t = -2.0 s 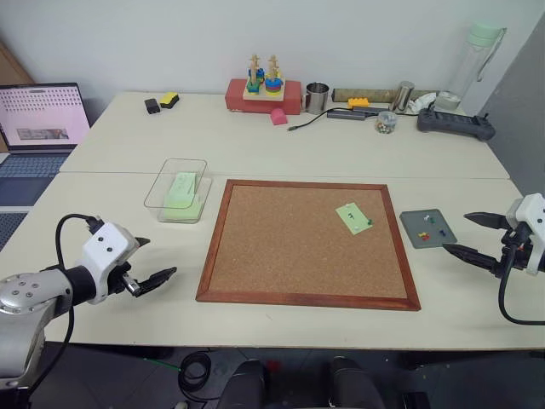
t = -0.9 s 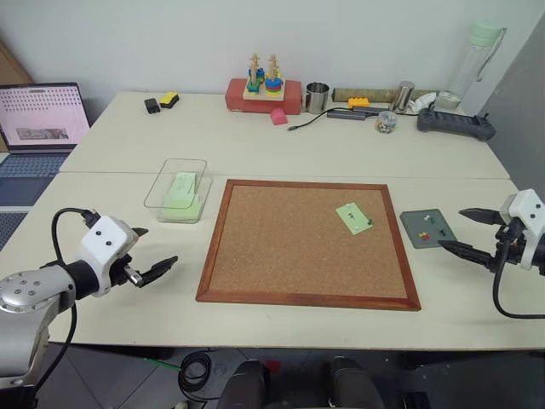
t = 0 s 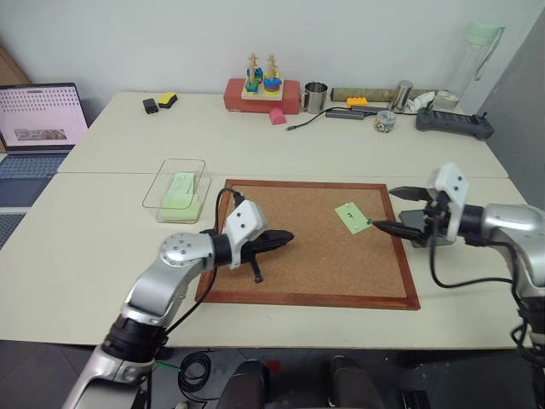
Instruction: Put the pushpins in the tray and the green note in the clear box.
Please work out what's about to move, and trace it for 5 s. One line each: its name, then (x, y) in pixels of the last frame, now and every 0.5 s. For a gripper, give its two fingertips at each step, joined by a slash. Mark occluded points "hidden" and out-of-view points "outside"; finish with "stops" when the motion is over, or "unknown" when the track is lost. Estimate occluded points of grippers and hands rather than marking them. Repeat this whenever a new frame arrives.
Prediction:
white pushpin: (346, 204) (347, 204) (343, 204) (341, 203) (341, 198) (347, 192) (383, 199) (416, 213) hidden hidden hidden
left gripper: (293, 234)/(295, 237) (297, 242)/(299, 244) stops
right gripper: (388, 192)/(371, 222) (360, 191)/(345, 213) (350, 194)/(341, 207) (341, 200)/(339, 203) (341, 195)/(339, 198) (347, 190)/(345, 193) (384, 197)/(381, 199) (418, 210)/(413, 215) (424, 208)/(409, 222) (372, 210)/(360, 225) (364, 215)/(359, 222)

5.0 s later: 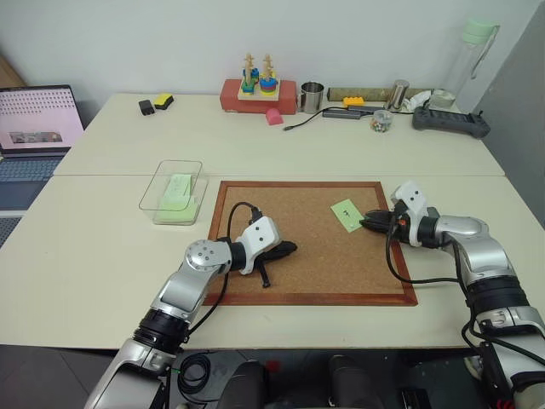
green paper note: (349, 216) (347, 216) (345, 216) (345, 216) (346, 216) (346, 216) (345, 216) (344, 212) (337, 203) (331, 200) (322, 200)
green pushpin: (364, 220) (363, 213) (385, 208) (421, 222) hidden hidden hidden hidden hidden hidden hidden
left gripper: (296, 245)/(298, 248) (295, 245)/(297, 248) (294, 245)/(296, 248) (294, 245)/(296, 248) (295, 245)/(297, 248) (295, 245)/(297, 248) (294, 245)/(296, 248) (294, 243)/(295, 247) (290, 222)/(298, 228) (296, 207)/(308, 210) (311, 200)/(324, 198)
right gripper: (364, 215)/(359, 222) (363, 211)/(362, 214) (386, 206)/(384, 208) (425, 217)/(417, 222) (397, 215)/(386, 229) (359, 214)/(348, 232) (348, 219)/(342, 230) (347, 218)/(345, 221) (343, 207)/(340, 210) (339, 205)/(336, 208) (332, 204)/(330, 208)

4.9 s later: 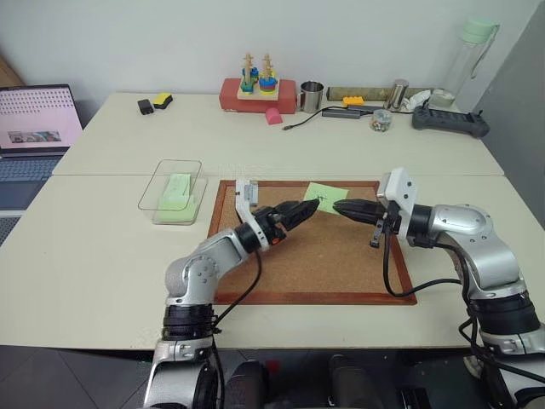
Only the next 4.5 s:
green paper note: (325, 199) (318, 203) (314, 205) (312, 205) (290, 192) (241, 175) (192, 157) (164, 161) (172, 181) (181, 202)
left gripper: (307, 202)/(319, 200) (313, 200)/(322, 199) (317, 200)/(320, 201) (315, 200)/(318, 201) (292, 188)/(295, 189) (243, 170)/(247, 171) (193, 153)/(198, 153) (153, 157)/(161, 160) (133, 175)/(150, 188) (113, 194)/(140, 216)
right gripper: (335, 204)/(333, 207) (330, 206)/(328, 210) (328, 208)/(326, 212) (364, 202)/(362, 206) (391, 202)/(388, 209) (367, 188)/(362, 205) (343, 175)/(337, 201) (338, 182)/(331, 211) (371, 189)/(363, 216) (404, 196)/(394, 222)

